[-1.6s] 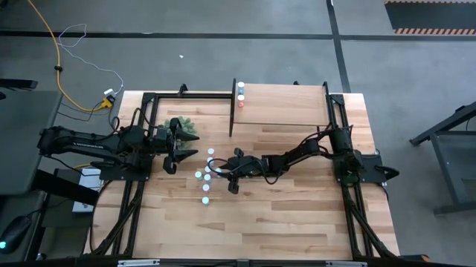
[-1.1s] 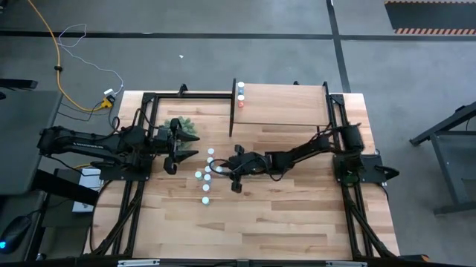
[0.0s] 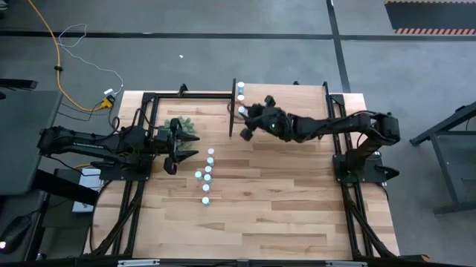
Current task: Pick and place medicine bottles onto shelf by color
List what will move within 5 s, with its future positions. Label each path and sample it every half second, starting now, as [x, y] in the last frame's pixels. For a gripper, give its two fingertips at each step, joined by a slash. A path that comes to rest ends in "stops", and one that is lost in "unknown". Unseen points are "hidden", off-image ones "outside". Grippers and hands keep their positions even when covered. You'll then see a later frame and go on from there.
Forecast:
robot's right gripper: [240, 113]/[243, 109] [238, 110]/[241, 107] [239, 108]/[242, 105] [238, 110]/[241, 106] [238, 110]/[241, 106] [239, 110]/[246, 101] [252, 144]/[257, 133] [241, 170]/[244, 160] [216, 163]/[219, 152] [213, 156]/[217, 145] [208, 153]/[212, 143]

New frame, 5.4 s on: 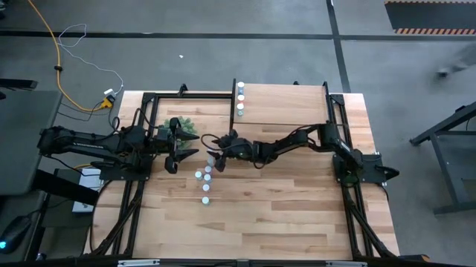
robot's right gripper: [207, 152]/[211, 143] [209, 152]/[211, 147] [209, 154]/[212, 147] [209, 154]/[213, 146] [214, 151]/[217, 143] [220, 159]/[222, 150] [222, 155]/[220, 147] [220, 155]/[217, 148] [217, 154]/[214, 148] stops

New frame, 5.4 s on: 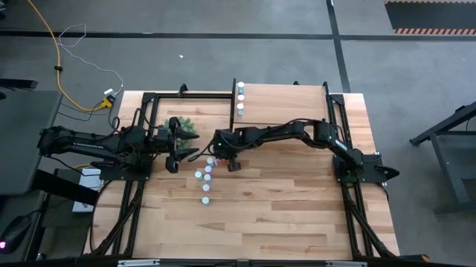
red medicine bottle with white cap: [221, 162] [221, 161] [221, 161] [221, 161] [221, 161] [221, 161] [221, 162] [230, 163] [239, 163] [239, 156] [234, 148]
robot's left gripper: [200, 137]/[199, 149] [200, 137]/[199, 149] [200, 138]/[200, 150] [200, 140]/[199, 152] [199, 137]/[199, 148] [199, 137]/[199, 149] [199, 137]/[199, 149] [199, 137]/[199, 149] [200, 138]/[200, 149] [201, 135]/[201, 147] [219, 137]/[220, 148]
robot's right gripper: [223, 155]/[223, 155] [232, 158]/[232, 158] [240, 162]/[240, 162] [247, 162]/[247, 162] [228, 159]/[227, 157] [223, 166]/[221, 154] [226, 165]/[224, 155] [224, 164]/[223, 160] [239, 168]/[239, 164] [240, 160]/[240, 156] [233, 149]/[234, 144]

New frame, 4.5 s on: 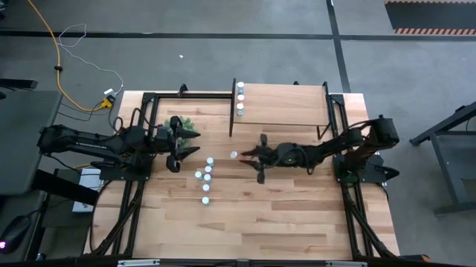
red medicine bottle with white cap: [239, 156] [234, 148] stops
robot's left gripper: [201, 135]/[201, 147] [219, 137]/[220, 148] [232, 138]/[233, 150] [233, 141]/[233, 150] [233, 144]/[233, 149] [233, 144]/[233, 149] [234, 143]/[233, 153] [229, 141]/[229, 154] [224, 135]/[225, 145] [226, 141]/[226, 142] [228, 142]/[228, 142]
robot's right gripper: [240, 160]/[240, 156] [233, 149]/[234, 144] stops

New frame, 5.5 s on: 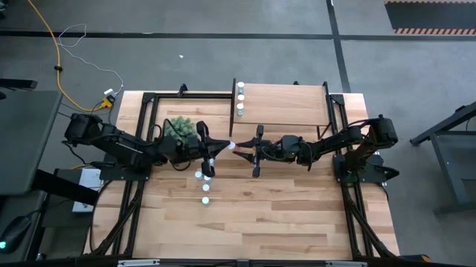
robot's left gripper: [231, 143]/[231, 143] [223, 146]/[223, 147] [225, 145]/[227, 156] [233, 143]/[235, 157] [238, 144]/[239, 158] [238, 149]/[238, 155] [238, 148]/[238, 155] [238, 148]/[239, 155] [235, 145]/[236, 158] [234, 144]/[235, 157] [233, 144]/[235, 152]

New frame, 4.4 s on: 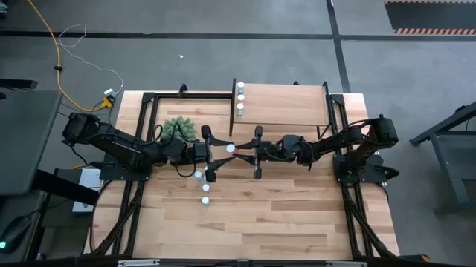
robot's right gripper: [233, 154]/[233, 149] [233, 153]/[233, 149] [233, 153]/[233, 149] [233, 153]/[233, 148] [233, 154]/[234, 143] [237, 155]/[239, 142] [239, 163]/[238, 150] [234, 163]/[234, 152] [230, 166]/[229, 155] [230, 161]/[230, 157] [230, 161]/[230, 157]

